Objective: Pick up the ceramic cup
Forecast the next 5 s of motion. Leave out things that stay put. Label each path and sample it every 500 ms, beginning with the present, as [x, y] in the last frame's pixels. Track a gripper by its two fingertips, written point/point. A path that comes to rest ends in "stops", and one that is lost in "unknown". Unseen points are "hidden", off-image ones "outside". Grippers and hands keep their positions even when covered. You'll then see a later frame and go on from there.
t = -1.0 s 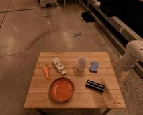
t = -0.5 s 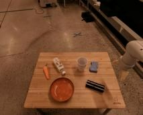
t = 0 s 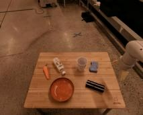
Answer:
robot's right gripper: [118, 81]/[110, 66] [116, 80]/[108, 66] [114, 79]/[106, 65] [109, 78]/[101, 65] [102, 76]/[94, 63] [98, 74]/[90, 63] [95, 74]/[86, 63] [93, 74]/[84, 63] [92, 74]/[84, 64] [90, 74]/[83, 65] [89, 73]/[83, 66]

